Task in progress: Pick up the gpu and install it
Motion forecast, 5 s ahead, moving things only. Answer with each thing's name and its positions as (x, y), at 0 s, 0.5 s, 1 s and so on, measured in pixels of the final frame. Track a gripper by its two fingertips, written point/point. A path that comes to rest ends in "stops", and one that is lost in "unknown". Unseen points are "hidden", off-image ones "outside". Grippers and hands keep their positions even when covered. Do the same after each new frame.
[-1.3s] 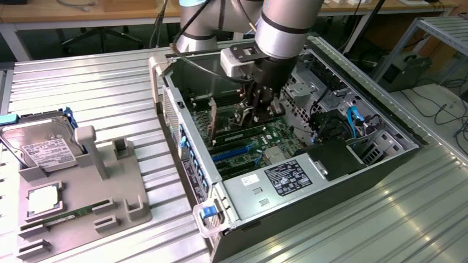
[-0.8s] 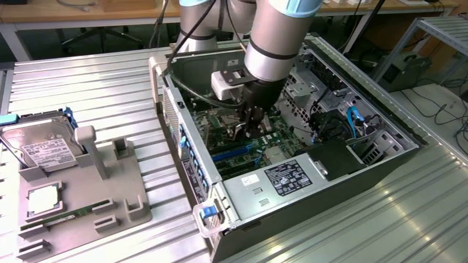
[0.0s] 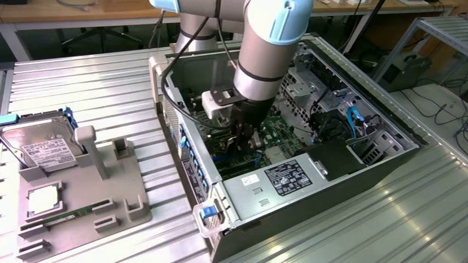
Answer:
gripper: (235, 145)/(238, 151) (234, 146)/(237, 152) (234, 147)/(237, 153) (233, 149)/(236, 155) (233, 149)/(236, 156) (233, 149)/(236, 156) (233, 146)/(237, 156) (235, 140)/(240, 149) (237, 133)/(242, 143) (238, 136)/(241, 140) (239, 138)/(239, 138)

